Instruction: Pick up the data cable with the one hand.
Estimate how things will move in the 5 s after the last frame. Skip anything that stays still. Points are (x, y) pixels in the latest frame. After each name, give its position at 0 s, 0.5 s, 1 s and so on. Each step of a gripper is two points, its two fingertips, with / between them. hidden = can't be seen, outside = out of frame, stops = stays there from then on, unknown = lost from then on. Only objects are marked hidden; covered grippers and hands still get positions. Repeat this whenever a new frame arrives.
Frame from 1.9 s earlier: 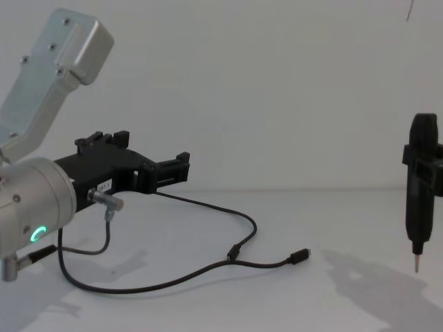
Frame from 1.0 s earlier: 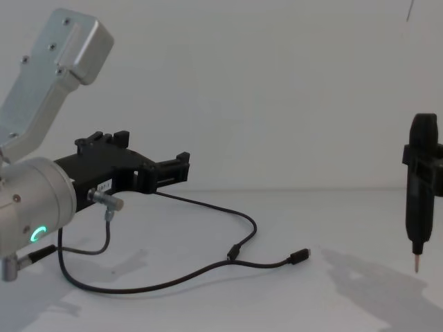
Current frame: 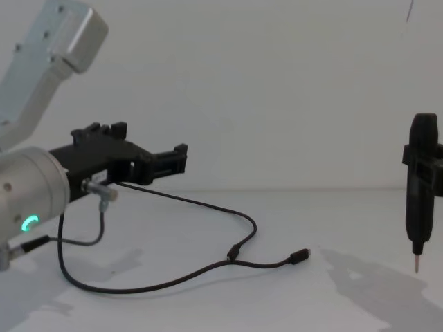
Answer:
left gripper: (120, 130)/(182, 153) (110, 137)/(174, 160) (99, 143)/(166, 168) (115, 161)/(180, 186) (139, 181)/(198, 207) (141, 204)/(197, 234) (155, 220)/(206, 254) (173, 230)/(220, 266) (182, 238)/(227, 275) (197, 247)/(232, 276) (215, 267)/(233, 280)

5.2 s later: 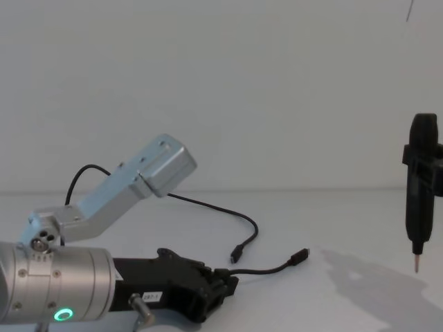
black data cable: (176, 237) (168, 233) (152, 227) (137, 221) (128, 215) stops
black voltage tester pen: (421, 184) (421, 184) (421, 184) (421, 184) (421, 184) (419, 179) (405, 151) (360, 105) (324, 72) (308, 55) (299, 54)
left gripper: (223, 275)/(233, 283) (217, 256)/(224, 264) (189, 219)/(198, 226) (165, 188)/(175, 194) (153, 180)/(165, 185) (151, 177)/(163, 184) stops
right gripper: (410, 155)/(422, 151) (410, 155)/(422, 151) (410, 155)/(422, 151) (410, 155)/(422, 151) (410, 155)/(422, 151) (409, 149)/(421, 146) (397, 120)/(409, 119) (355, 72)/(368, 73) (321, 38)/(334, 40) (308, 20)/(321, 24) (300, 19)/(313, 23)

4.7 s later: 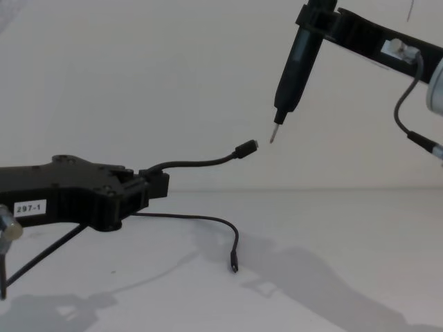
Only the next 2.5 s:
black voltage tester pen: (304, 51) (296, 55) (294, 56) (291, 56) (289, 56) (288, 56)
right gripper: (305, 16)/(318, 20) (296, 21)/(309, 24) (294, 21)/(307, 25) (291, 22)/(304, 25) (289, 22)/(302, 25) (288, 22)/(301, 26)

